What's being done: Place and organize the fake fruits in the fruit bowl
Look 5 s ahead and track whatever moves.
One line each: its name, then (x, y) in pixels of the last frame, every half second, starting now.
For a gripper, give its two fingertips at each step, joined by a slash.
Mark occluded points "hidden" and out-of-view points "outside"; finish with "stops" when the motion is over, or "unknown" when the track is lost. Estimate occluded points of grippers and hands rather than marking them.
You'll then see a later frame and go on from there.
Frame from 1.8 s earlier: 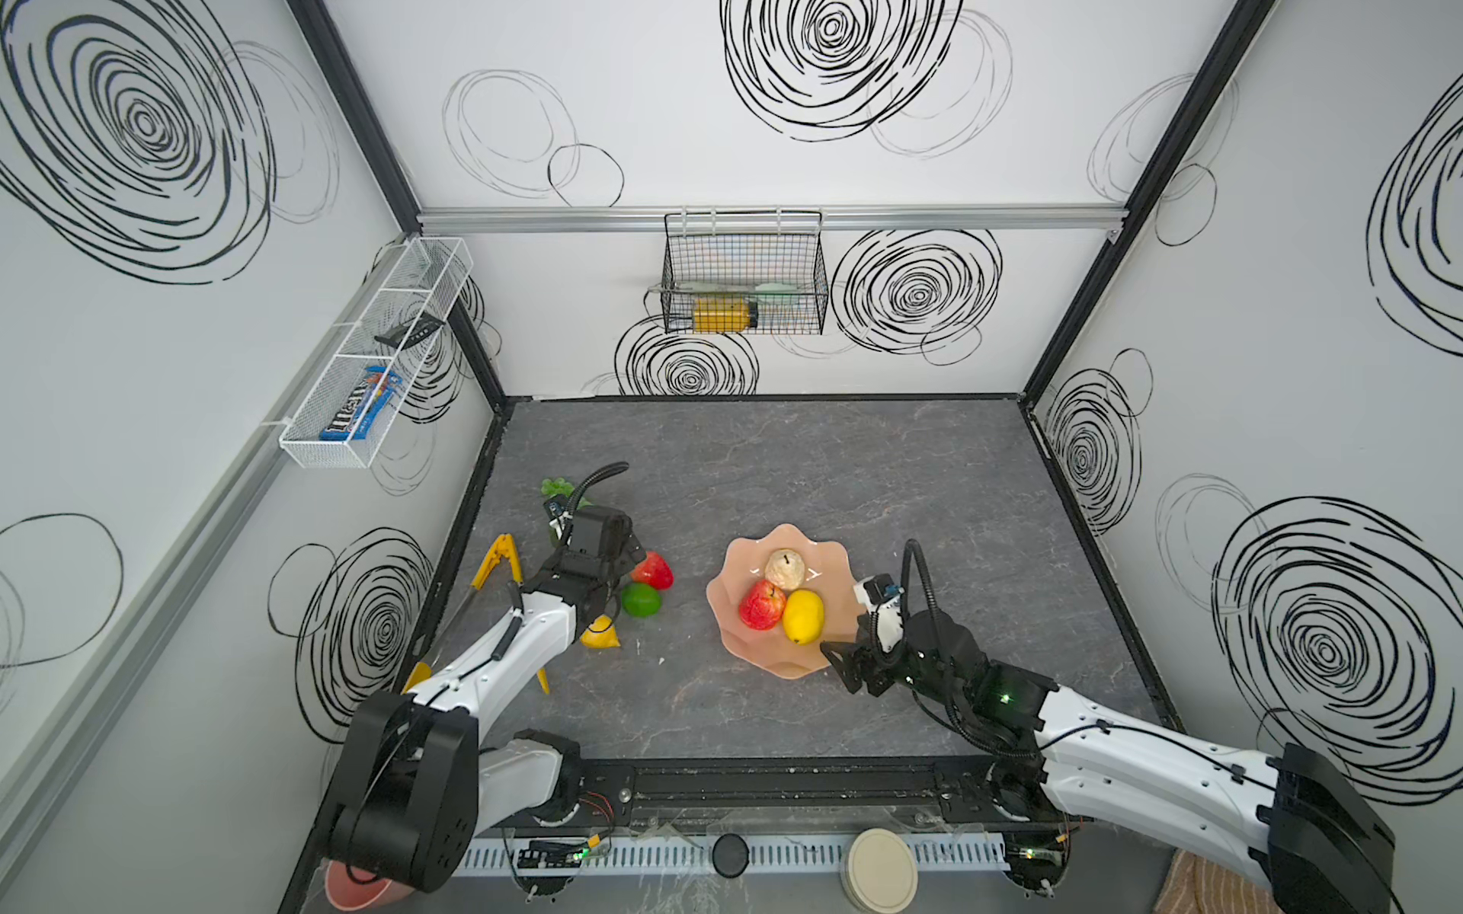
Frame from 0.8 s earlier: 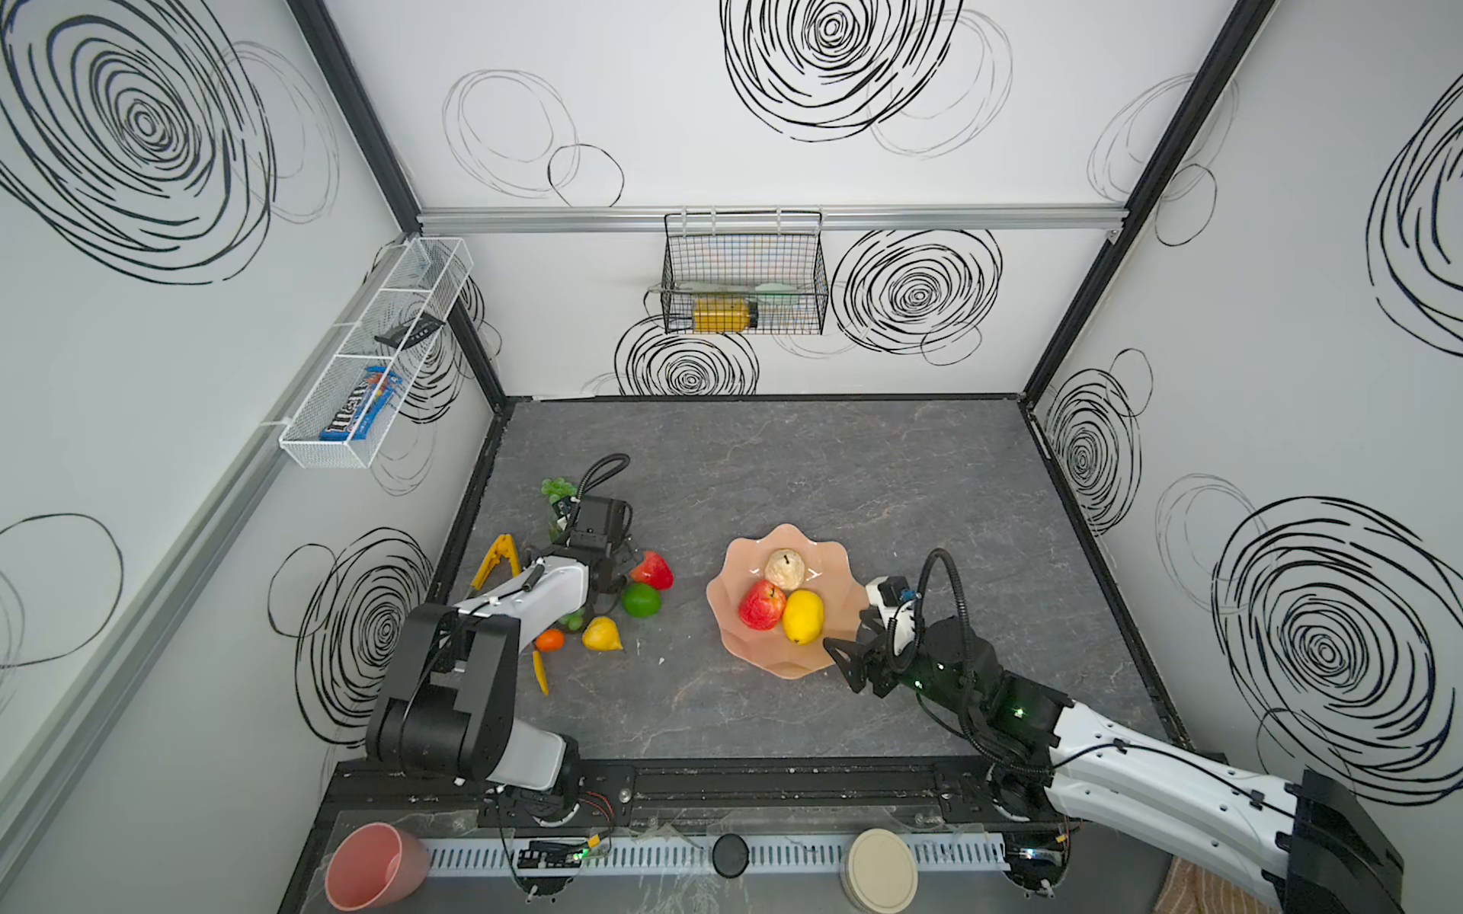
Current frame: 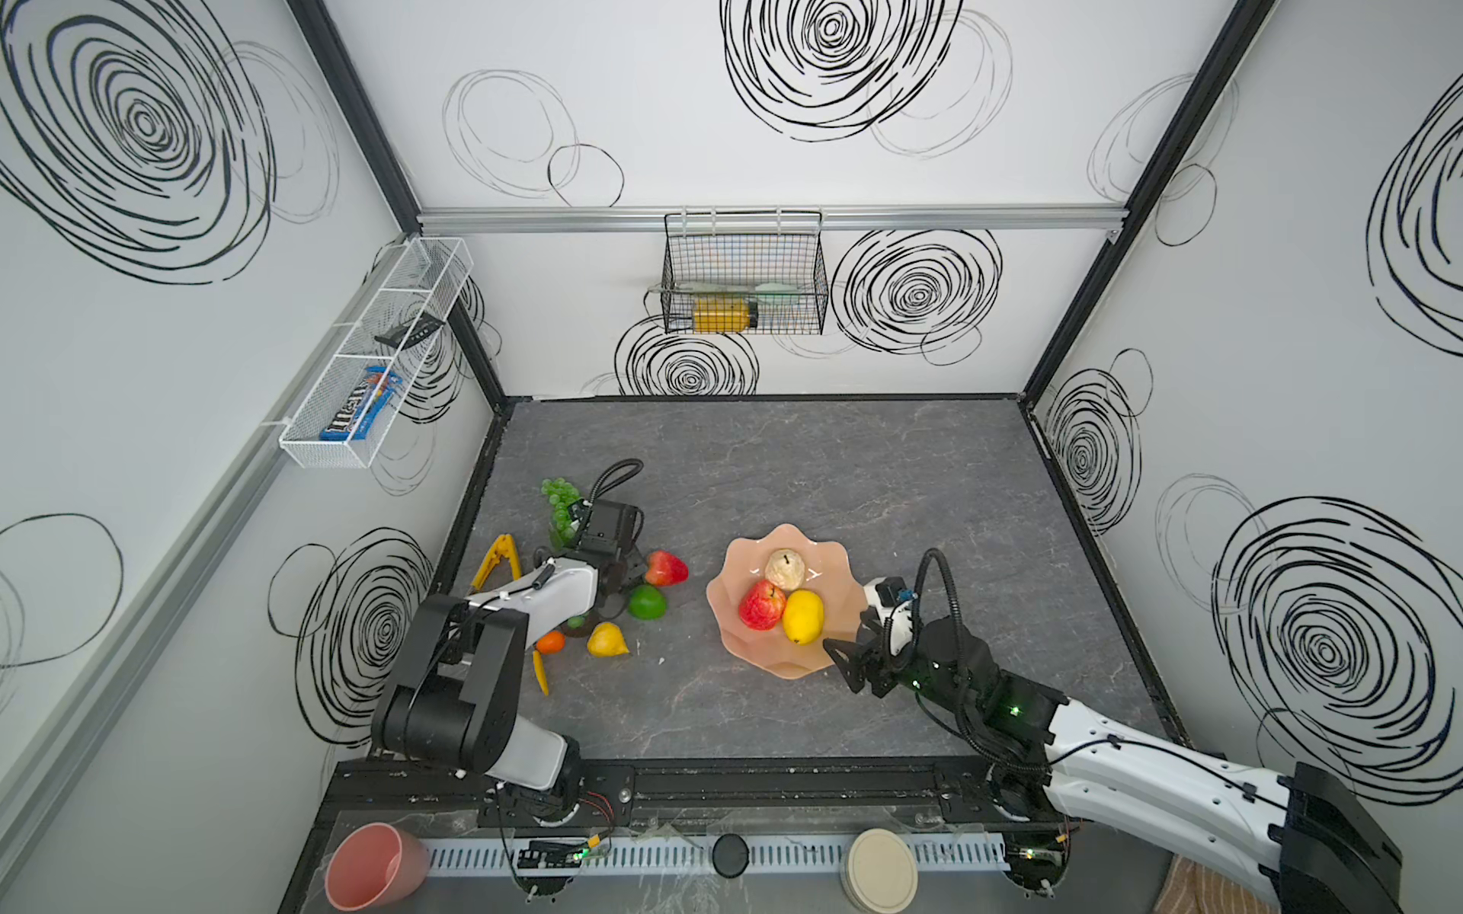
dark avocado: hidden (649, 544) (702, 556) (757, 576) (777, 586) (784, 591) (785, 587) (802, 580) (819, 573) (812, 606) (824, 585)
left gripper: (645, 571)/(615, 580) (650, 539)/(651, 564) (707, 539)/(719, 575) (763, 558)/(774, 596) (782, 568)/(793, 607) (791, 573)/(802, 612) (787, 569)/(799, 610) (732, 566)/(742, 609) (676, 563)/(686, 608) (665, 562)/(674, 608) (665, 562)/(673, 608)
right gripper: (821, 644)/(862, 615) (821, 631)/(859, 605) (807, 622)/(841, 598) (787, 619)/(818, 595) (776, 615)/(807, 592) (779, 615)/(807, 590) (776, 607)/(806, 582) (794, 599)/(820, 573) (812, 591)/(834, 564) (803, 622)/(826, 593) (817, 601)/(836, 574)

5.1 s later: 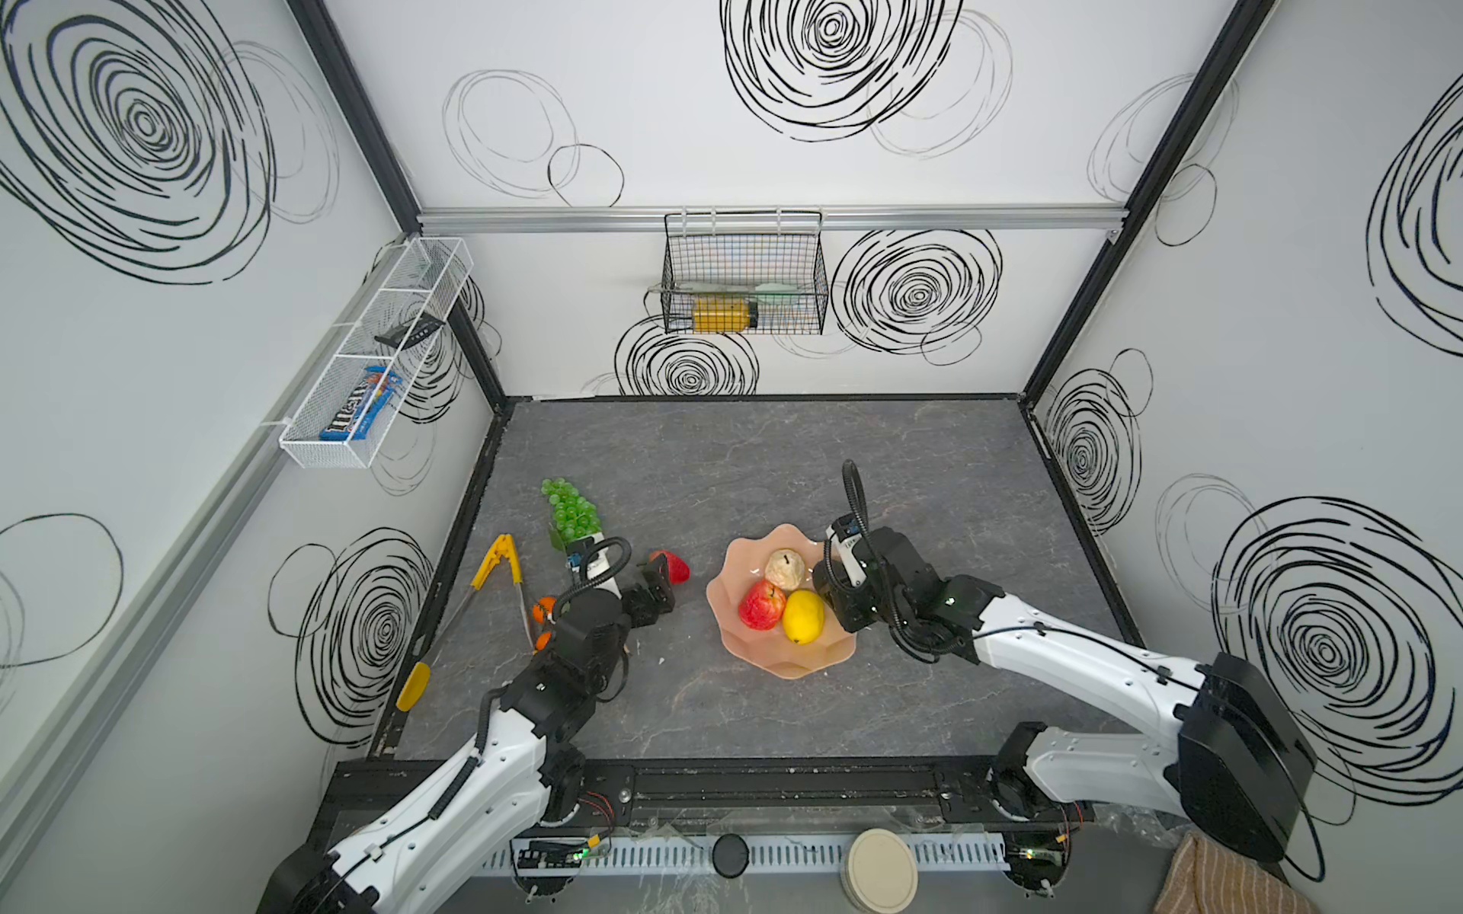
left gripper: (665, 562)/(672, 608) (665, 562)/(672, 608) (665, 562)/(672, 608) (665, 562)/(672, 608) (665, 563)/(673, 608) (668, 562)/(677, 606) (679, 551)/(687, 588) stops
right gripper: (821, 594)/(839, 567) (819, 598)/(833, 567) (817, 599)/(831, 567) (815, 599)/(831, 566) (814, 597)/(832, 563) (819, 593)/(843, 562) (840, 599)/(879, 581) (847, 614)/(886, 596) stops

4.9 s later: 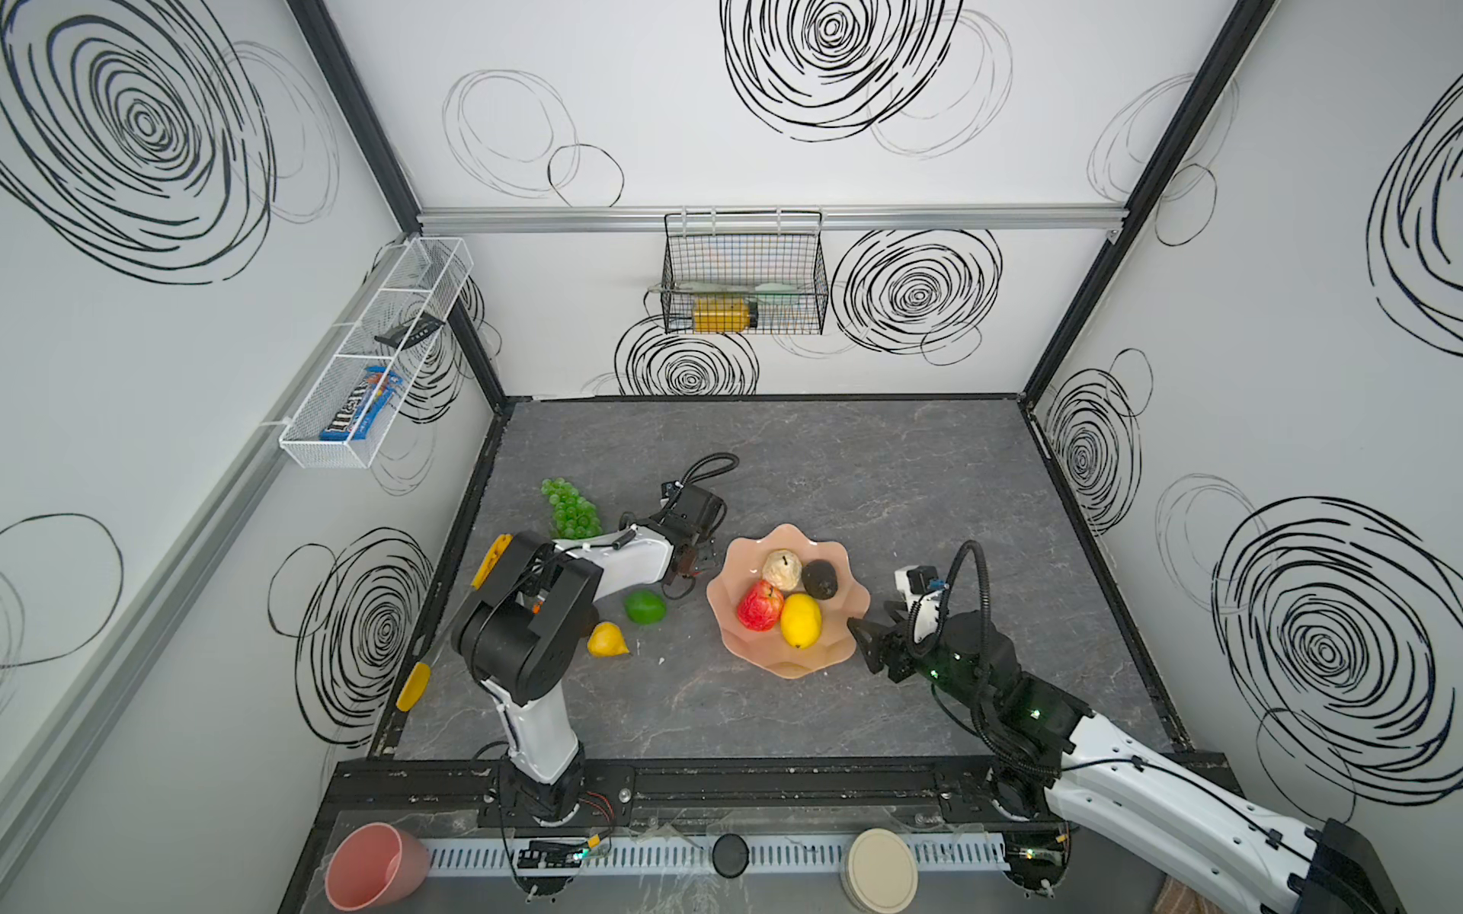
red strawberry: (679, 564) (670, 569) (702, 544) (776, 589) (805, 608) (800, 608) (809, 599) (835, 607) (850, 613) stops
left gripper: (690, 551)/(681, 580) (684, 553)/(674, 585) (687, 536)/(715, 551) (758, 573)/(783, 609) (789, 594)/(814, 628) (789, 594)/(816, 633) (759, 590)/(816, 651) (739, 574)/(788, 643) (727, 564)/(770, 638) (724, 561)/(767, 636) (719, 558)/(765, 623)
right gripper: (848, 622)/(887, 603) (848, 622)/(887, 603) (844, 597)/(881, 579) (828, 598)/(856, 573) (807, 626)/(827, 594) (800, 626)/(818, 594) (807, 615)/(827, 590) (830, 625)/(846, 595) (844, 631)/(857, 599) stops

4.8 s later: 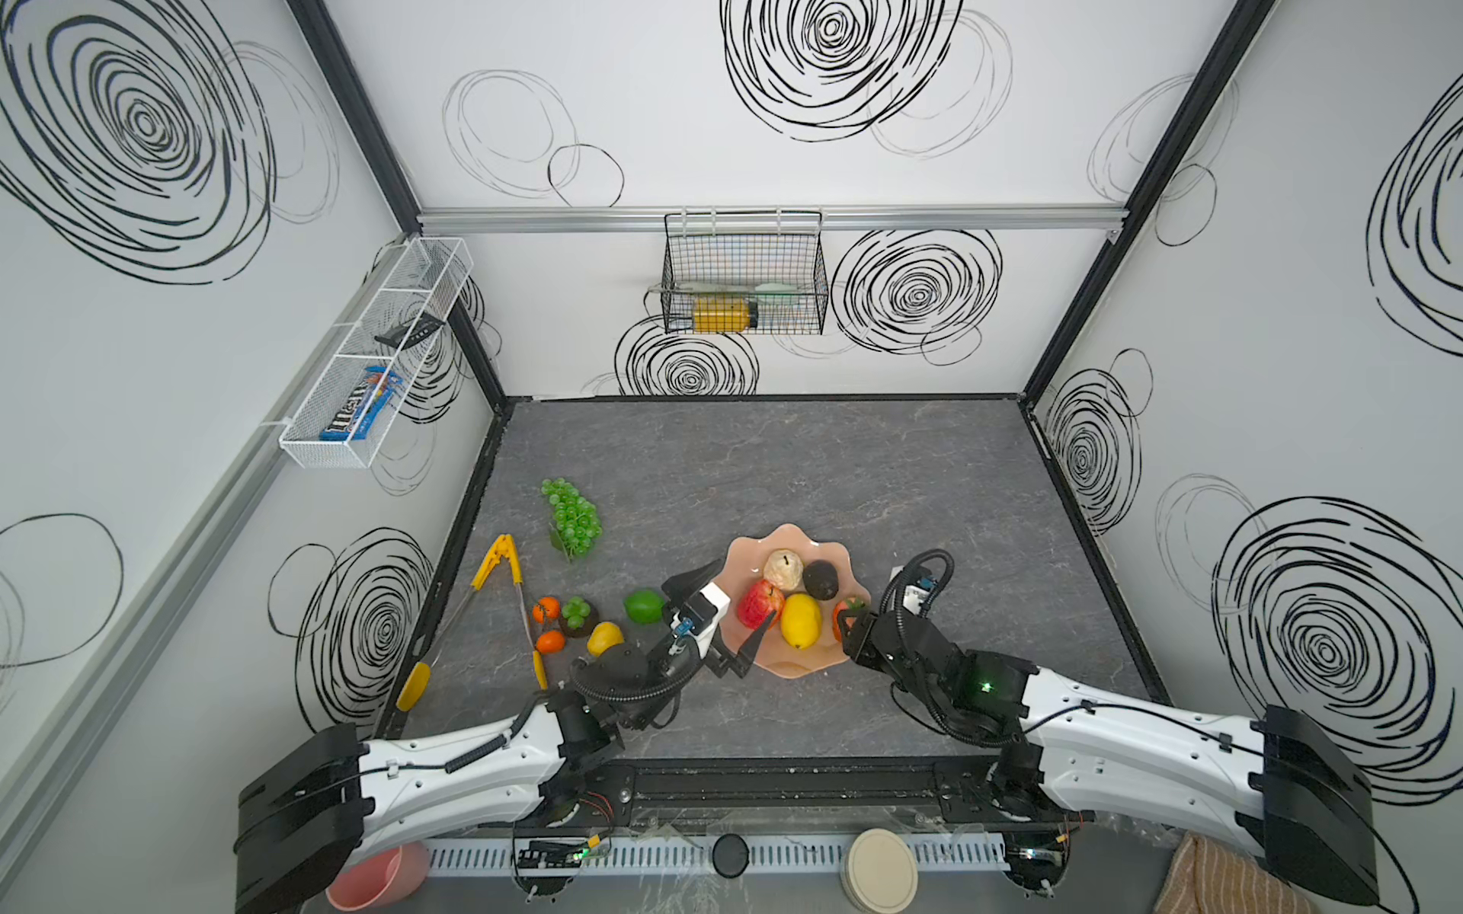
left gripper: (720, 560)/(766, 633) (717, 556)/(763, 607) (714, 552)/(760, 582) (685, 551)/(725, 562) (631, 571)/(663, 579) (585, 598)/(620, 604) (566, 611)/(604, 615) (565, 612)/(600, 617) (574, 600)/(608, 606) (655, 561)/(687, 571) (728, 552)/(758, 562)
right gripper: (844, 635)/(857, 603) (847, 621)/(871, 598) (851, 607)/(884, 592) (851, 604)/(888, 595) (852, 621)/(887, 607) stops

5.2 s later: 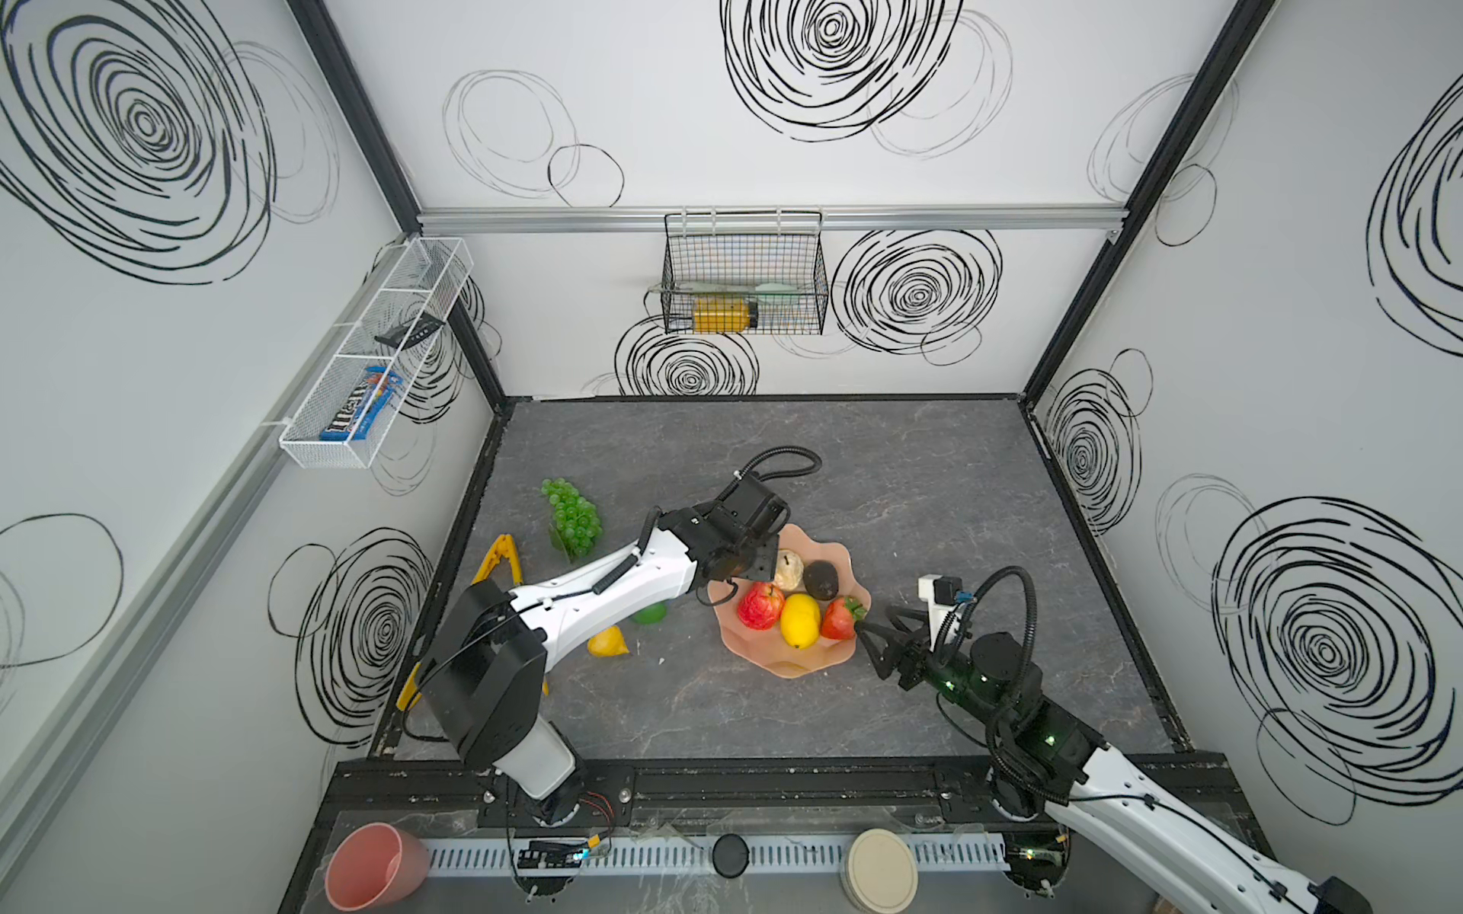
left gripper: (743, 560)/(773, 569) (741, 560)/(773, 569) (740, 562)/(775, 571) (739, 562)/(775, 573) (735, 562)/(775, 575) (728, 560)/(765, 574) (681, 576)/(695, 608) (665, 585)/(681, 619) (658, 583)/(681, 612) stops

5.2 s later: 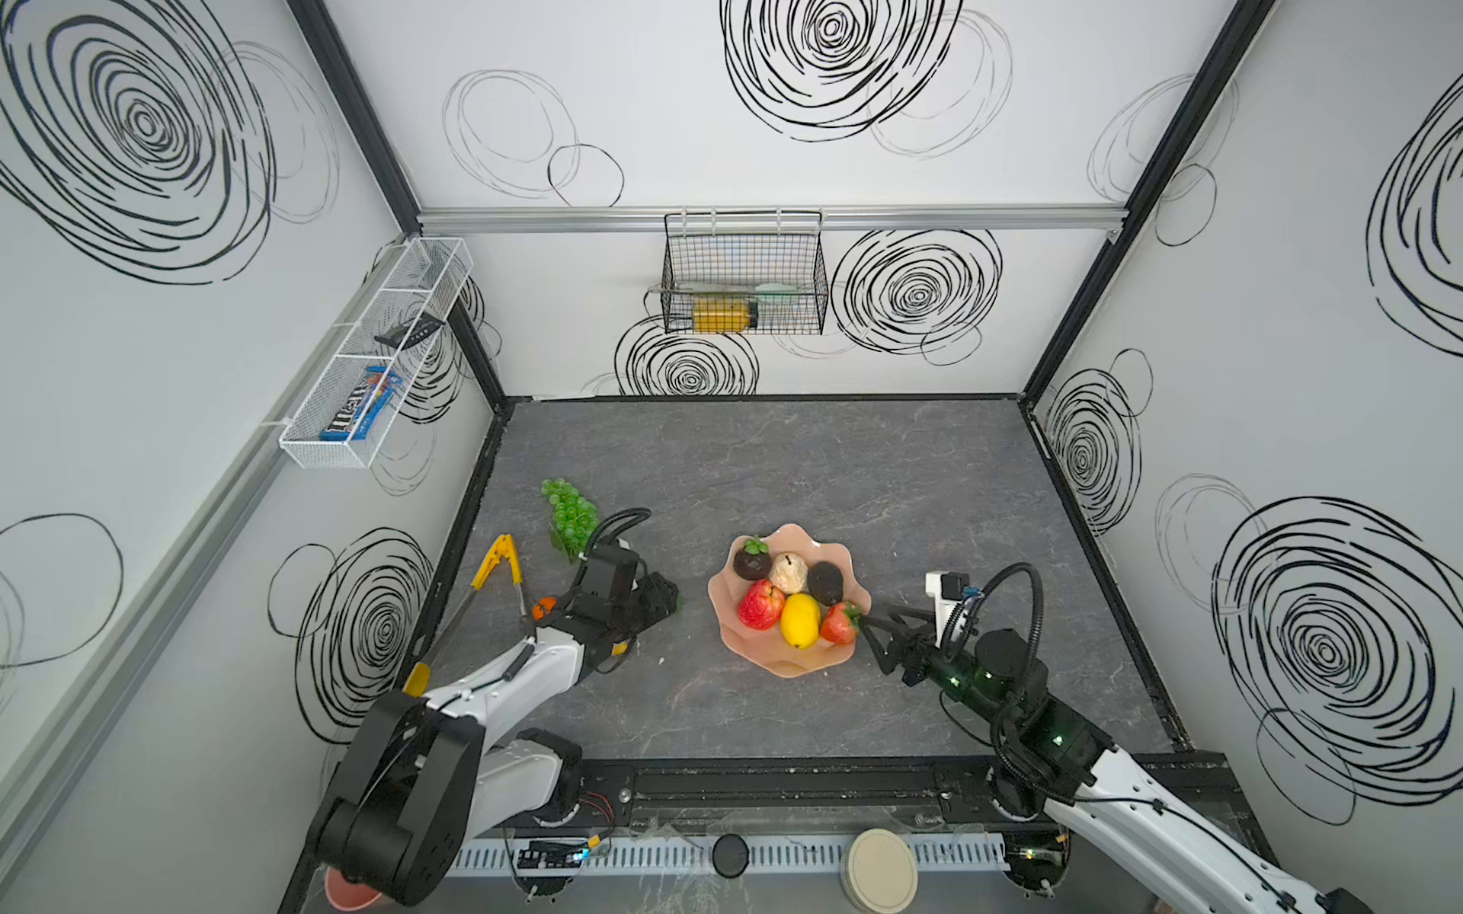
green lime: (656, 596) (709, 576) (747, 587) (764, 598) (769, 601) (784, 583) (808, 564) (811, 579) (784, 622) (770, 640) (768, 644)
left gripper: (658, 576)/(674, 608) (708, 558)/(713, 586) (749, 569)/(748, 598) (768, 581)/(762, 612) (774, 585)/(766, 617) (767, 566)/(758, 598) (714, 553)/(710, 591) (662, 559)/(664, 604) (654, 569)/(658, 615) stops
right gripper: (857, 617)/(892, 606) (812, 618)/(851, 603) (776, 627)/(813, 605) (765, 626)/(796, 600) (761, 620)/(791, 596) (774, 598)/(805, 576) (797, 579)/(829, 560) (801, 595)/(831, 574) (776, 637)/(801, 610) (763, 656)/(783, 626) (761, 660)/(779, 631)

